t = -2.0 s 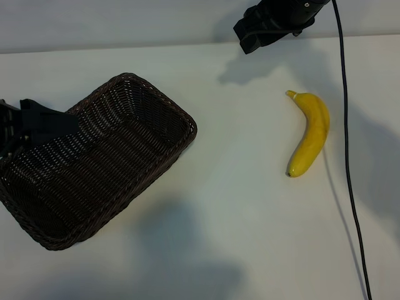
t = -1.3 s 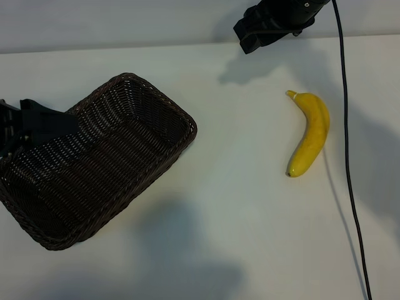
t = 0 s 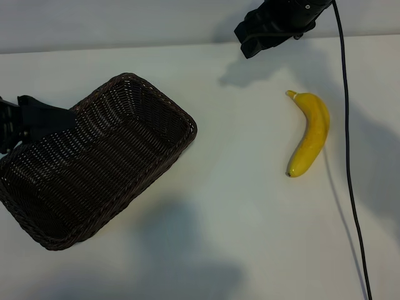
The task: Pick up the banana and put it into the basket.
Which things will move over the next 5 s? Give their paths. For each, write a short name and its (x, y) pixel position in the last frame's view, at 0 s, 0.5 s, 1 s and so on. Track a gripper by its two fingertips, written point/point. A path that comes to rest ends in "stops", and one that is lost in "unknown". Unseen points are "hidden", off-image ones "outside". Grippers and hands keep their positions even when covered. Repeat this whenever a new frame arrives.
dark brown wicker basket: (96, 161) (96, 161) (96, 161) (96, 161) (96, 161) (95, 163) (94, 164) (101, 164) (115, 159) (121, 142) (114, 124)
robot's left gripper: (52, 127)/(73, 121) (11, 156)/(35, 150) outside outside/(9, 197) (7, 220)/(30, 202) (17, 230)/(39, 211) (30, 226)/(44, 213) (36, 219)/(43, 213) (53, 209)/(60, 203) (52, 179)/(59, 175) (41, 149)/(48, 146)
robot's right gripper: (246, 52)/(270, 43) (249, 62)/(273, 54) (253, 68)/(276, 59) (255, 72)/(278, 63) stops

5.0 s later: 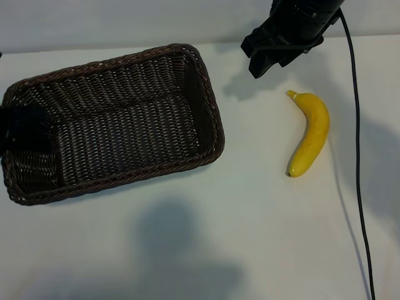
dark brown wicker basket: (114, 124) (113, 109) (141, 107) (163, 120) (168, 120) (169, 114) (172, 111) (175, 113) (178, 112) stops
robot's left gripper: (41, 149)/(48, 146) (46, 131)/(53, 128) (77, 124)/(83, 122) (111, 129)/(117, 127) (105, 128)/(112, 126) (105, 123)/(112, 121) (108, 118)/(115, 117) (114, 123)/(120, 122) (114, 125)/(127, 121) (112, 132)/(133, 125) (92, 125)/(115, 120)

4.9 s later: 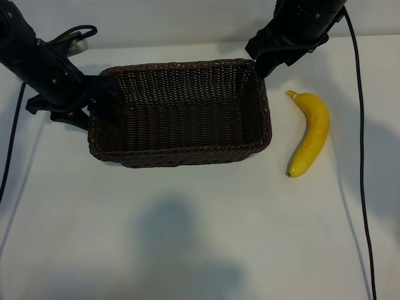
robot's left gripper: (93, 126)/(117, 120) (84, 112)/(109, 106) (74, 89)/(99, 86) (60, 103)/(87, 102) (51, 90)/(79, 91) (54, 96)/(81, 96) (61, 100)/(87, 99) stops
robot's right gripper: (261, 73)/(284, 62) (261, 73)/(284, 62) (263, 73)/(286, 62) (270, 62)/(294, 50) (304, 43)/(332, 30) (326, 97)/(354, 86) (329, 95)/(356, 83) (330, 97)/(357, 85) (307, 113)/(338, 103) (304, 123)/(333, 114) (302, 131)/(329, 123)

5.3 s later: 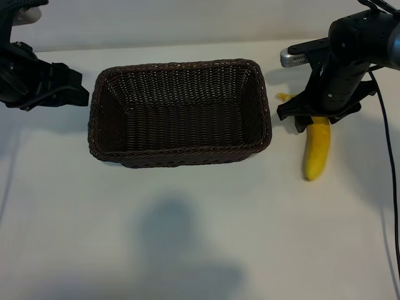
yellow banana: (312, 133) (311, 134) (311, 135) (313, 135) (315, 124) (320, 98) (293, 86) (250, 85) (223, 92) (208, 94) (192, 96)
robot's right gripper: (300, 128)/(328, 121) (302, 138)/(328, 131) (307, 140)/(327, 136) (308, 140)/(327, 136) (312, 127)/(331, 123) (317, 99)/(338, 94) (308, 97)/(328, 91) (246, 88)/(266, 78) (223, 102)/(238, 87) (207, 102)/(215, 82) (194, 108)/(200, 87)

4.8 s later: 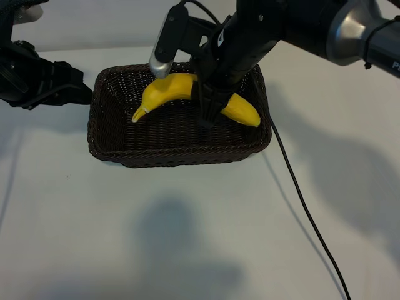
yellow banana: (197, 95) (183, 98) (179, 119) (178, 121) (177, 123) (176, 125) (175, 127) stops
robot's right gripper: (197, 105)/(202, 84) (182, 107)/(187, 87) (178, 126)/(182, 107) (177, 132)/(181, 114) (174, 130)/(179, 111) (172, 123)/(183, 93) (195, 102)/(210, 73) (220, 80)/(239, 57) (217, 64)/(239, 42) (217, 64)/(240, 44) (227, 62)/(249, 41)

